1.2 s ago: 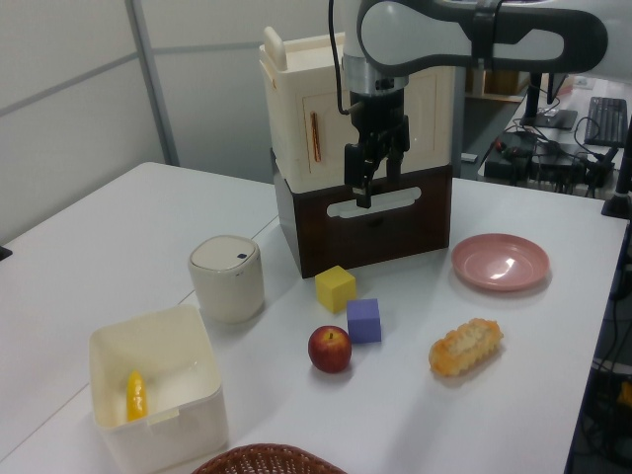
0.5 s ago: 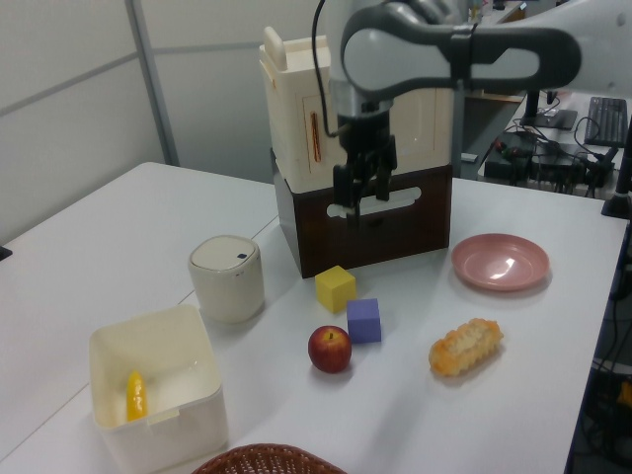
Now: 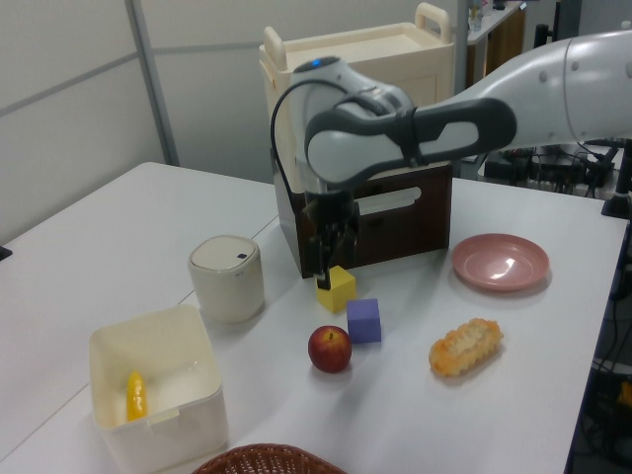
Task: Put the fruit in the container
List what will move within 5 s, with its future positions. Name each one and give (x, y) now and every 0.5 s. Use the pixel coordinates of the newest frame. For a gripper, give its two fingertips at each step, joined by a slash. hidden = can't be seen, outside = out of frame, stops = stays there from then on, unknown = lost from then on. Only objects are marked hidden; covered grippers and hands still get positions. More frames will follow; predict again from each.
red apple: (330, 349) (330, 349) (328, 353) (327, 354) (327, 353) (328, 353) (299, 334) (237, 314) (179, 314) (162, 393) (177, 422)
gripper: (348, 262)/(324, 289) (339, 314)/(318, 343) (332, 335)/(314, 366) (329, 326)/(311, 358) (330, 329)/(312, 361) (331, 335)/(316, 362) (300, 310)/(284, 338) (247, 292)/(229, 321) (183, 288)/(162, 322) (177, 296)/(153, 339) (200, 283)/(175, 322)

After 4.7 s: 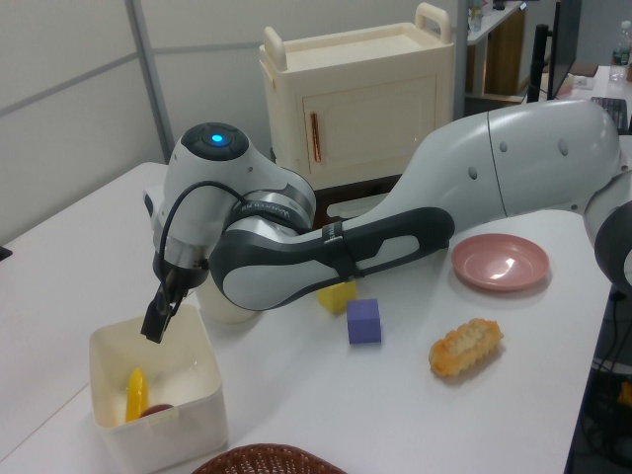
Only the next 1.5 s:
red apple: (159, 424) (184, 421) (191, 418) (197, 416)
gripper: (178, 295)/(154, 337) (229, 272)/(204, 310) (319, 240)/(291, 271) (365, 206)/(335, 234)

